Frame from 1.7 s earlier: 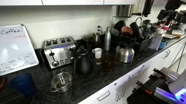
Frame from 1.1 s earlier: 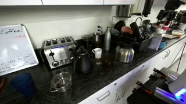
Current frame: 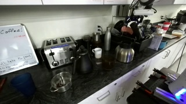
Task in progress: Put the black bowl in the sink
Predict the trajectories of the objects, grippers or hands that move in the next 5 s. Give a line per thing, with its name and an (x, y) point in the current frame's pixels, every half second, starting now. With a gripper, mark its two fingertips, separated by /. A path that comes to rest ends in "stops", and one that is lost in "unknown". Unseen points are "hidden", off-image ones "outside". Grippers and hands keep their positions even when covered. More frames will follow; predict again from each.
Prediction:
black bowl: (120, 26) (120, 26) (120, 26) (120, 26) (120, 26) (120, 26) (120, 26) (123, 27) (129, 27) (131, 26) (133, 24)
gripper: (135, 27)/(127, 27) (135, 28)/(127, 28) (135, 32)/(126, 32) (134, 33)/(126, 34) (132, 34)/(124, 35) (130, 35)/(124, 35) (127, 35)/(126, 35) (127, 34)/(127, 34) (128, 30)/(127, 30) (128, 24)/(128, 24) (129, 19)/(128, 19)

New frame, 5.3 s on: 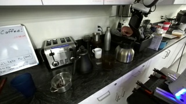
black bowl: (135, 21) (144, 18) (155, 18) (160, 22) (161, 24) (162, 24) (166, 24) (167, 24) (167, 24) (166, 24) (164, 25)
gripper: (133, 16)/(132, 16) (142, 12)/(142, 11) (151, 13)/(150, 13) (161, 17)/(160, 17) (157, 20)/(156, 20) (157, 20)/(157, 20) (163, 19)/(162, 19) (165, 18)/(165, 18) (165, 18)/(165, 18) (165, 18)/(165, 18) (162, 19)/(162, 19)

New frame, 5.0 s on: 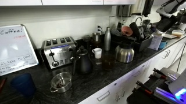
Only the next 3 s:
black bowl: (164, 25) (158, 26) (157, 28) (156, 30) hidden hidden hidden
gripper: (162, 19)/(162, 19) (153, 22)/(152, 22) (151, 26)/(151, 25) (150, 29)/(150, 29) (149, 32)/(149, 32) (150, 33)/(149, 32) (153, 31)/(149, 28)

